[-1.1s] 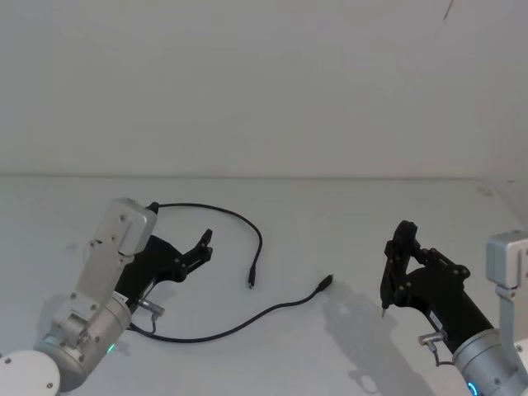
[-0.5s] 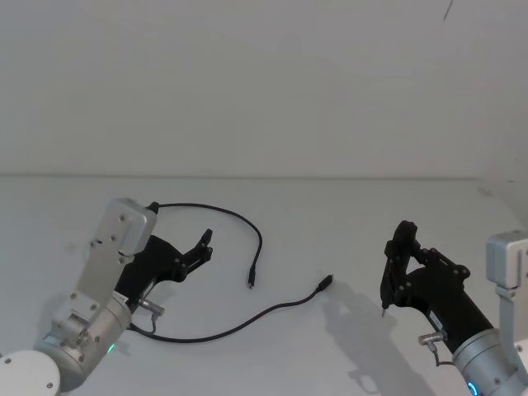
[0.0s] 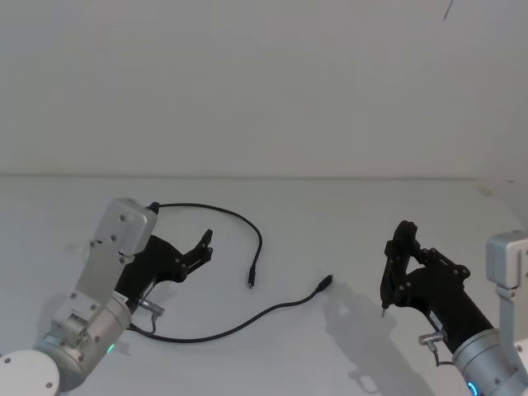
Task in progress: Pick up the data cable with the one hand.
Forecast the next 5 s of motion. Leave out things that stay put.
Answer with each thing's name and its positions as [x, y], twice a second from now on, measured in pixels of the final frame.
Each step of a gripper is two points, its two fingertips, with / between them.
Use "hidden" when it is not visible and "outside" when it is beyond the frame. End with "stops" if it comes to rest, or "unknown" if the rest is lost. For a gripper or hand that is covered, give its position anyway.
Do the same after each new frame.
black data cable: [201, 275] [201, 275] [201, 275] [201, 274] [201, 273] [201, 272] [201, 271] [201, 270] [200, 270] [206, 268] [212, 267]
black test pen: [396, 263] [396, 263] [396, 263] [396, 263] [396, 262] [396, 260] [396, 260] [396, 260] [396, 260] [409, 234] [423, 209]
robot's left gripper: [158, 202]/[210, 230] [177, 209]/[224, 244] [208, 225]/[247, 267] [243, 249]/[274, 291] [260, 266]/[291, 303] [264, 284]/[295, 320] [267, 294]/[291, 321] [273, 304]/[283, 315] [277, 307]/[279, 309] [288, 293]/[290, 296] [296, 286]/[298, 289]
robot's right gripper: [391, 246]/[407, 241] [391, 246]/[407, 241] [391, 246]/[407, 241] [391, 246]/[407, 241] [391, 246]/[407, 241] [391, 246]/[407, 241] [391, 246]/[407, 241] [391, 246]/[407, 241] [392, 244]/[408, 240] [408, 201]/[424, 197] [425, 169]/[441, 165]

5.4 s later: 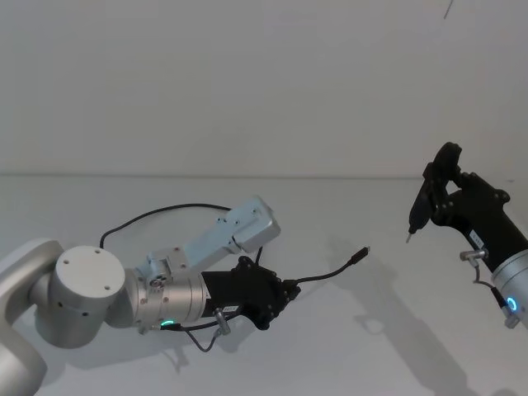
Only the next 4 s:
black test pen: [433, 188] [422, 191] [410, 193] [402, 196] [400, 197] [399, 197] [398, 196] [395, 194] [394, 191]
robot's right gripper: [430, 167]/[446, 165] [421, 170]/[435, 168] [406, 173]/[420, 170] [400, 175]/[413, 173] [398, 176]/[412, 173] [396, 176]/[410, 173] [394, 176]/[408, 172] [391, 175]/[404, 171] [389, 176]/[402, 171]

